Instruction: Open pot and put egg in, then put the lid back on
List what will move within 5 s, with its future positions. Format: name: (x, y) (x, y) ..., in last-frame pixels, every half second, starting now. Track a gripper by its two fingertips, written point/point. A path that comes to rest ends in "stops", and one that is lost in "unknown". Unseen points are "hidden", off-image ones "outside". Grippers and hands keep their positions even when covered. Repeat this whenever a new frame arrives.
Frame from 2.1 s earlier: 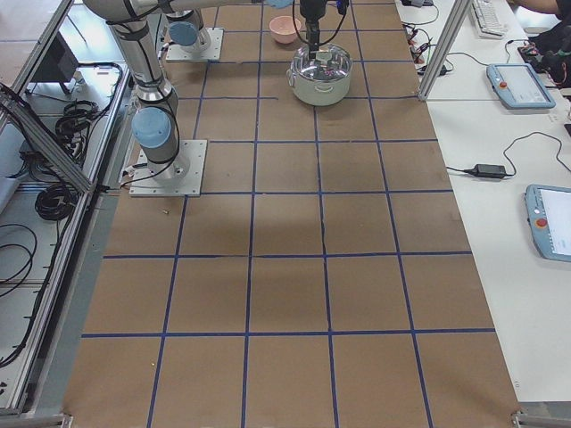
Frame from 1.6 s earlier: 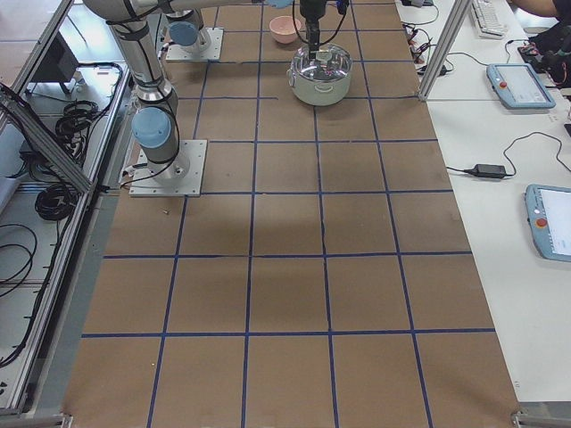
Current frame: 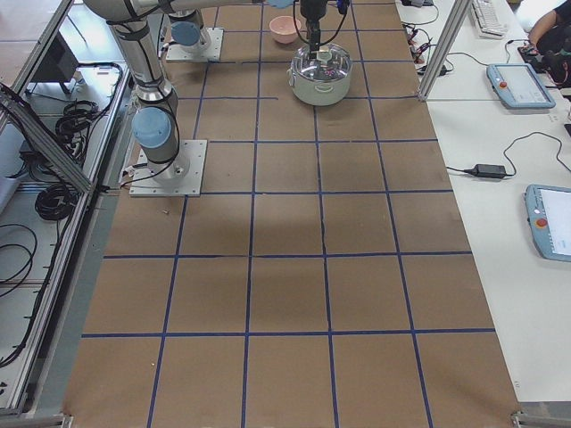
robot's left gripper: outside/(295, 1) outside/(294, 7) (290, 4)/(290, 14) (288, 8)/(286, 18) (283, 18)/(281, 27) (281, 20)/(279, 30) (281, 21)/(280, 31) (280, 22)/(283, 33) (283, 24)/(286, 34) (280, 27)/(284, 37) (279, 28)/(283, 38)
robot's right gripper: (310, 39)/(313, 57) (311, 40)/(314, 58) (311, 40)/(314, 58) (312, 39)/(314, 57) (313, 38)/(316, 56) (312, 39)/(315, 57) (310, 39)/(313, 57) (310, 39)/(313, 57) (310, 39)/(312, 57) (316, 36)/(319, 53) (325, 27)/(328, 41)

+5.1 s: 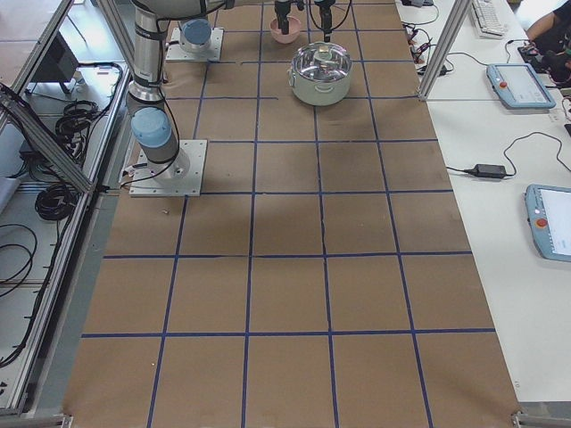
glass pot lid: (321, 61) (321, 61) (321, 61) (321, 61) (321, 61) (321, 64) (320, 67) (318, 69) (310, 69) stops
robot's left gripper: (279, 28)/(283, 38) (279, 28)/(282, 38) (279, 29)/(282, 38) (280, 31)/(282, 37) (281, 30)/(282, 36) (284, 25)/(286, 31) (289, 15)/(291, 21) (300, 4)/(301, 10) (312, 14)/(313, 19) (323, 34)/(325, 40) (327, 41)/(329, 47)
robot's right gripper: (325, 29)/(327, 42) (324, 36)/(327, 49) (324, 40)/(327, 54) (323, 43)/(328, 56) (323, 48)/(326, 56) (326, 44)/(329, 51) (328, 47)/(330, 56) (321, 53)/(323, 64) (314, 53)/(317, 63) stops

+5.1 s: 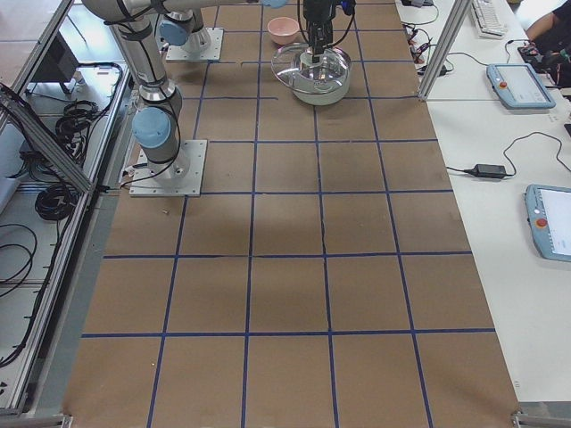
glass pot lid: (309, 68) (314, 64) (319, 61) (324, 59) (328, 57) (332, 55) (329, 54) (325, 52) (323, 53) stops
robot's left gripper: (328, 41)/(329, 48) (326, 47)/(327, 54) (323, 49)/(325, 57) (324, 42)/(325, 54) (323, 18)/(327, 30) outside outside outside outside stops
robot's right gripper: (313, 51)/(316, 61) (315, 50)/(318, 60) (322, 45)/(326, 54) (323, 46)/(327, 55) (331, 46)/(335, 55) (340, 40)/(341, 48) (329, 36)/(329, 44) (326, 37)/(326, 44) (326, 40)/(326, 47) stops

